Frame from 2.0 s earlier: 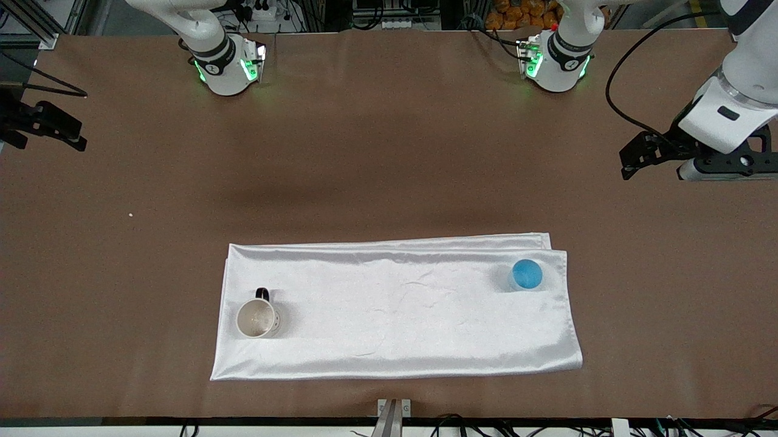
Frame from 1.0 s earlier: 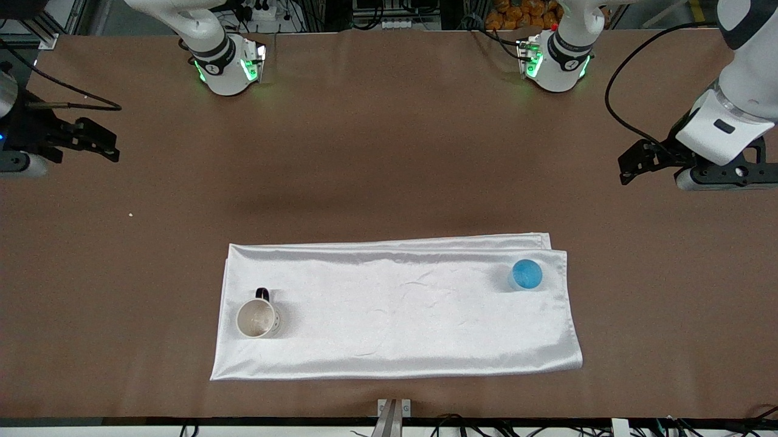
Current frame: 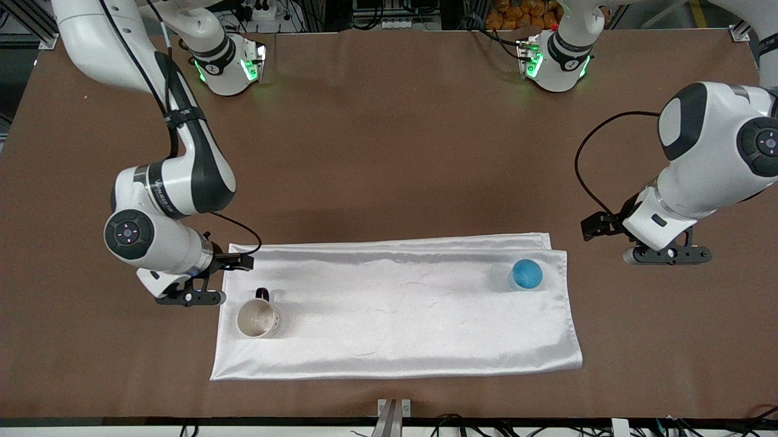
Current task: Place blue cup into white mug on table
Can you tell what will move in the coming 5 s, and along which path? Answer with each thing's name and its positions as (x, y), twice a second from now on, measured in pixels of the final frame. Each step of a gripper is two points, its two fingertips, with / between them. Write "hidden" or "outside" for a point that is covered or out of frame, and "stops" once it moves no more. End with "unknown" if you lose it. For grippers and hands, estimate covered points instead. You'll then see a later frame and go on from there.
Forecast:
white mug with black handle: (258, 318) (258, 318) (258, 318) (260, 319) (259, 328) (255, 329) (228, 310) (211, 274) (228, 238) (281, 210) (340, 192)
robot's left gripper: (586, 238)/(628, 238) (569, 258)/(607, 258) (553, 269)/(589, 269) (544, 273)/(579, 272) (539, 275)/(574, 274) (538, 275)/(572, 275) (535, 276)/(566, 275) (529, 274)/(556, 273) (534, 274)/(545, 274) (538, 274)/(539, 274) (532, 261)/(533, 261)
robot's right gripper: (208, 266)/(246, 267) (236, 280)/(270, 280) (247, 293)/(280, 294) (247, 303)/(279, 304) (260, 306)/(270, 307) (260, 308)/(263, 308) (226, 288)/(230, 287) (211, 249)/(215, 248) (228, 215)/(232, 214) (287, 189)/(290, 188) (351, 168)/(354, 168)

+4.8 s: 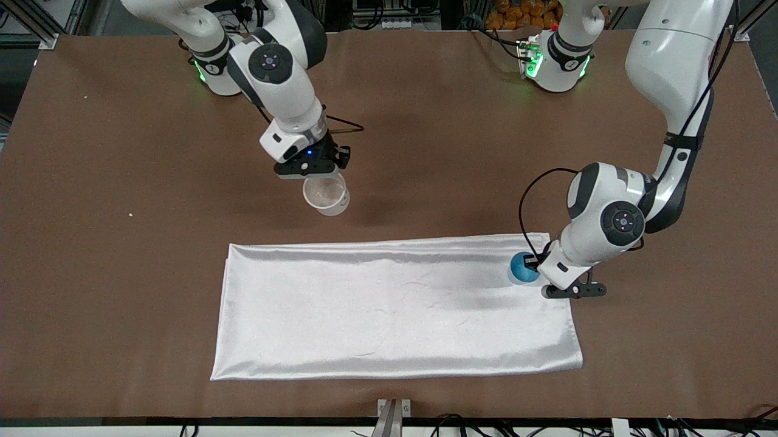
white mug with black handle: (326, 193) (361, 191) (368, 203) (374, 215) (377, 221) stops
blue cup: (524, 268) (520, 251) (521, 244) (521, 238) (511, 236) (481, 228) (440, 215) (396, 212) (377, 216) stops
robot's left gripper: (536, 269)/(537, 269) (533, 253)/(535, 253) (533, 243)/(535, 243) (536, 239)/(537, 239) (528, 237)/(529, 237) (495, 227)/(496, 227) (455, 209)/(456, 209) (409, 204)/(411, 204) (389, 208)/(390, 208) (380, 210)/(389, 208) (373, 221)/(407, 212)
robot's right gripper: (329, 173)/(332, 173) (363, 171)/(367, 170) (370, 190)/(373, 190) (376, 196)/(379, 196) (372, 201)/(391, 203) (350, 201)/(385, 205) (240, 257)/(279, 254) (162, 274)/(203, 273) (93, 266)/(137, 272) (25, 175)/(80, 179) (19, 161)/(78, 160)

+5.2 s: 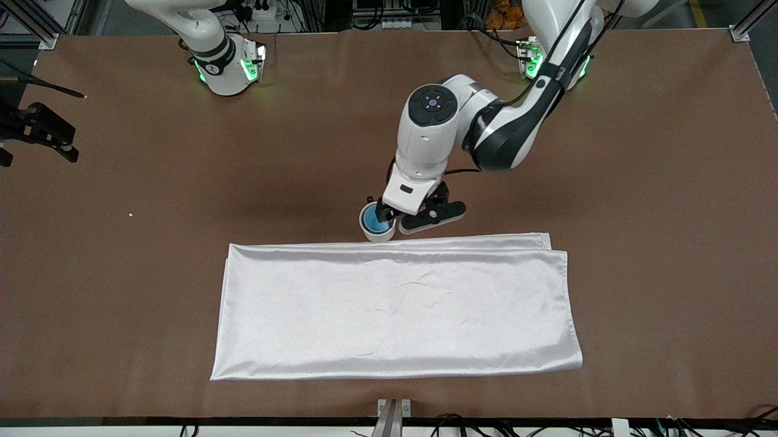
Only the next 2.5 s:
robot's left gripper: (390, 224)/(426, 213) (454, 227)/(494, 215) (521, 223)/(566, 214) (579, 225)/(627, 219) (604, 220)/(653, 215) (609, 199)/(659, 198)
robot's right gripper: (14, 162)/(75, 158) (35, 182)/(89, 176) (48, 173)/(101, 172) (63, 170)/(114, 168) stops

